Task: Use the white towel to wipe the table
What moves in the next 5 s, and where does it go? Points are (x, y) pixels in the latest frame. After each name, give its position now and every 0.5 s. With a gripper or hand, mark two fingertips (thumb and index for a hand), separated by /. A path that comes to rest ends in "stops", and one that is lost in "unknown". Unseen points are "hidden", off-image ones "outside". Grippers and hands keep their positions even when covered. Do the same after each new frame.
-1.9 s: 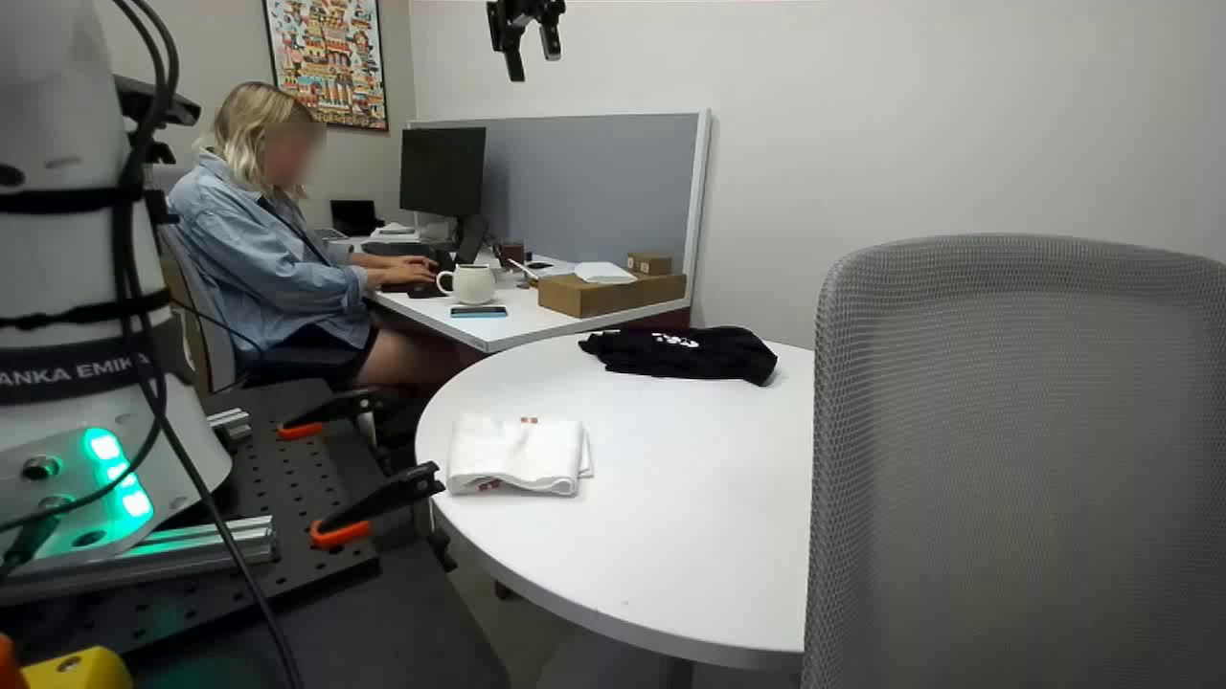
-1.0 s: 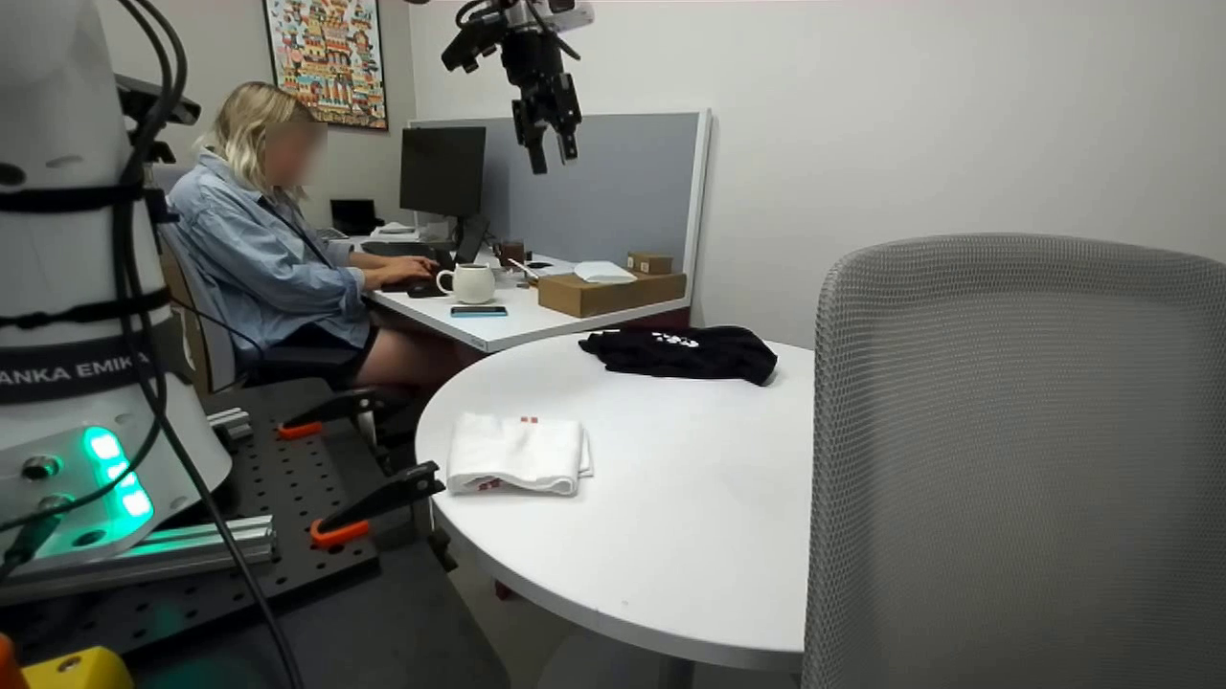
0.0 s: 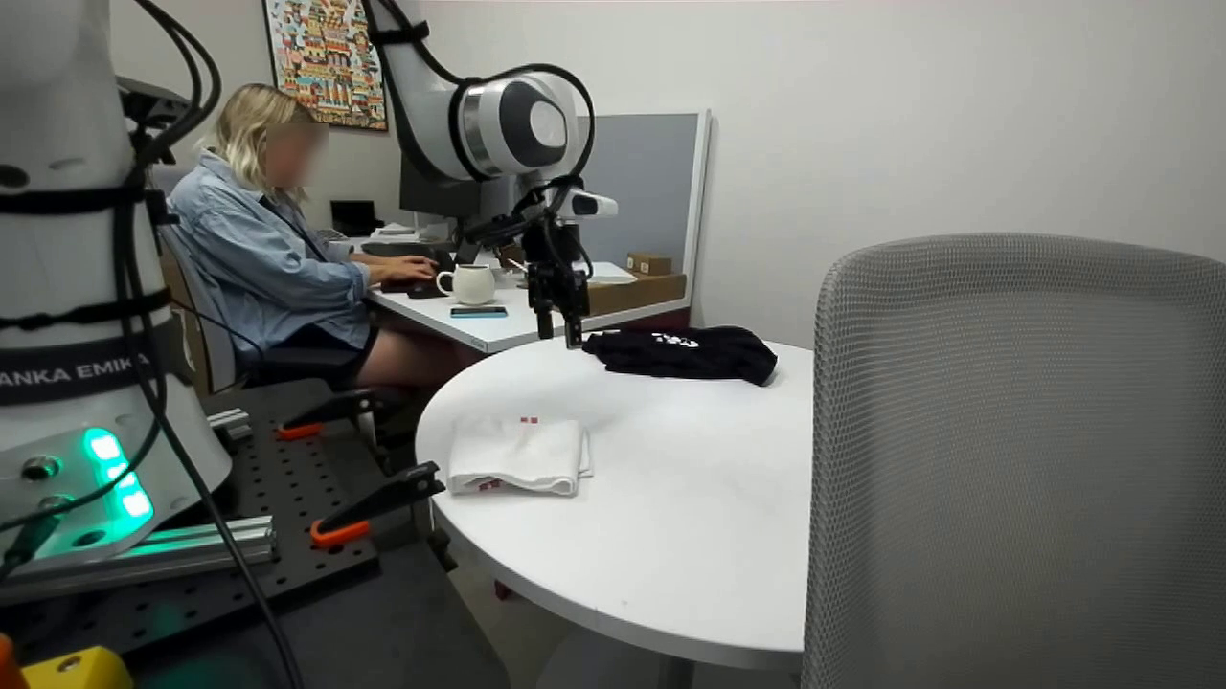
white folded towel: (519, 454) (519, 454) (519, 454) (511, 459) (510, 460) (511, 463) (511, 463) (511, 463) (510, 459) (521, 438) (582, 408)
human hand on the left: (414, 264)/(437, 266) (413, 264)/(434, 266) (396, 264)/(418, 266) outside outside (358, 258)/(368, 260) (360, 258)/(372, 262) (376, 266)/(391, 266) (374, 266)/(389, 266) (381, 263)/(398, 259) (412, 253)/(425, 241)
human hand on the right: (418, 276)/(439, 276) (418, 275)/(437, 275) (420, 274)/(441, 274) (369, 281)/(379, 287) (366, 279)/(374, 285) (371, 278)/(381, 285) (374, 276)/(385, 281) (404, 277)/(424, 280) (412, 287)/(435, 291) (423, 285)/(445, 289) (425, 285)/(446, 291)
gripper: (575, 349)/(548, 340) (554, 400)/(531, 383) (527, 438)/(513, 416) (510, 470)/(506, 446) (509, 471)/(507, 451) (512, 472)/(509, 441) (513, 464)/(509, 436) (520, 447)/(515, 423) (512, 447)/(511, 441) (517, 428)/(516, 426) (571, 402)/(570, 401)

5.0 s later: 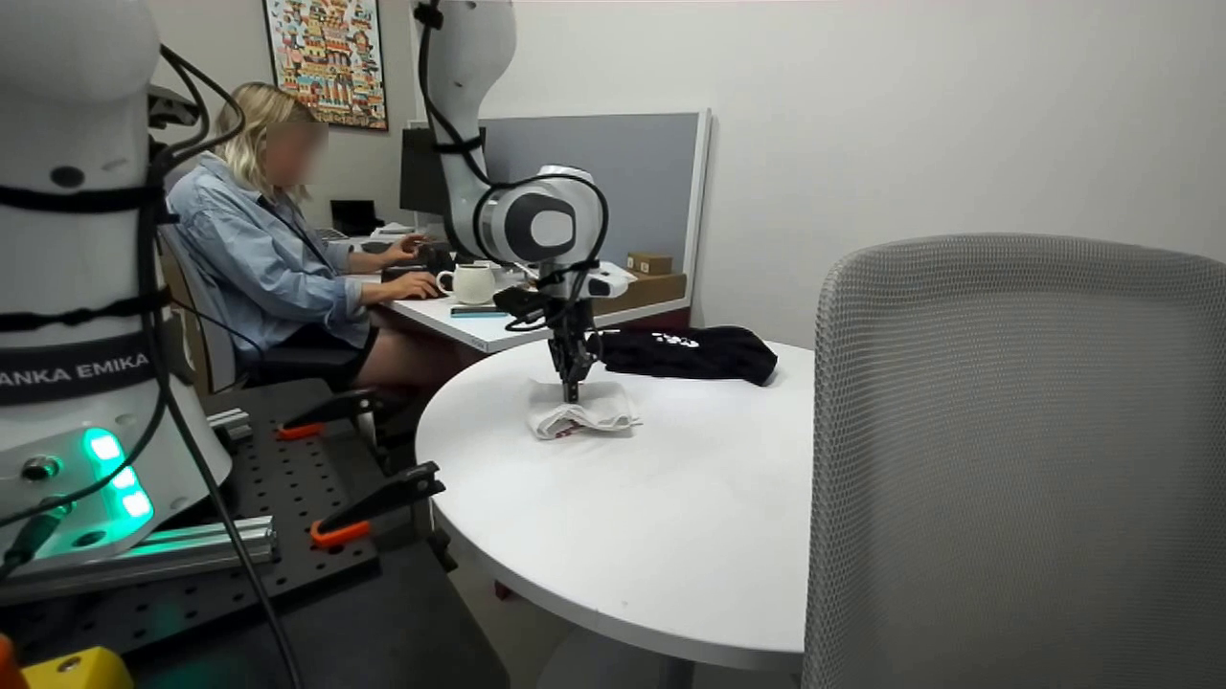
white folded towel: (582, 408) (624, 437) (633, 460) (573, 446) (586, 415) (667, 419) (703, 467) (599, 460) (557, 414) (609, 395) (605, 414)
gripper: (571, 402)/(570, 401) (638, 417)/(637, 416) (631, 458)/(630, 457) (554, 438)/(553, 436) (566, 400)/(565, 399) (657, 408)/(655, 407) (693, 455)/(692, 454) (593, 452)/(592, 451) (543, 407)/(541, 406) (592, 382)/(590, 381) (689, 425)/(688, 424)

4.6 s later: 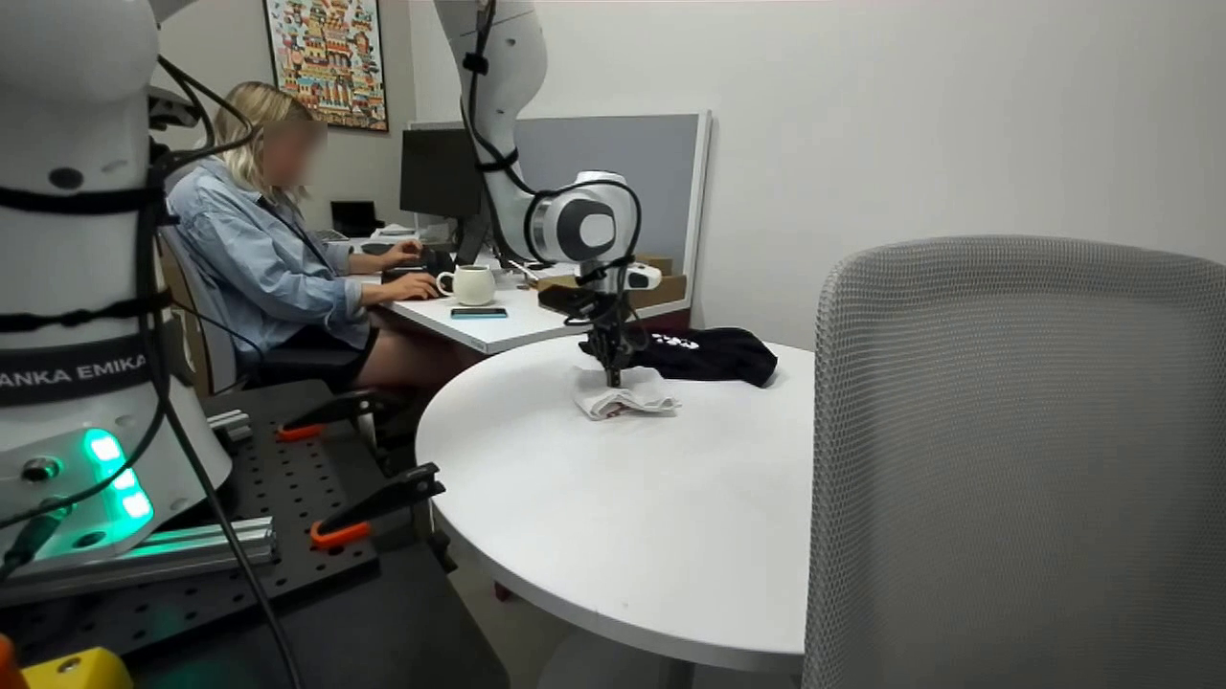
white folded towel: (623, 392) (601, 420) (579, 447) (556, 468) (513, 402) (592, 394) (651, 423) (660, 449) (584, 452) (538, 455) (538, 455)
human hand on the left: (414, 256)/(429, 251) (407, 258)/(423, 253) (399, 259)/(417, 255) (392, 261)/(411, 257) (383, 264)/(402, 258) (404, 259)/(420, 255) (408, 258)/(423, 255) (408, 258)/(423, 255) (408, 258)/(423, 255) (388, 234)/(397, 227) (328, 162)/(319, 142)
gripper: (612, 385)/(610, 385) (700, 437)/(699, 436) (657, 486)/(656, 485) (549, 456)/(547, 455) (508, 397)/(507, 396) (574, 382)/(573, 381) (674, 421)/(673, 420) (659, 443)/(657, 442) (570, 438)/(565, 426) (526, 446)/(524, 416) (579, 380)/(558, 360)

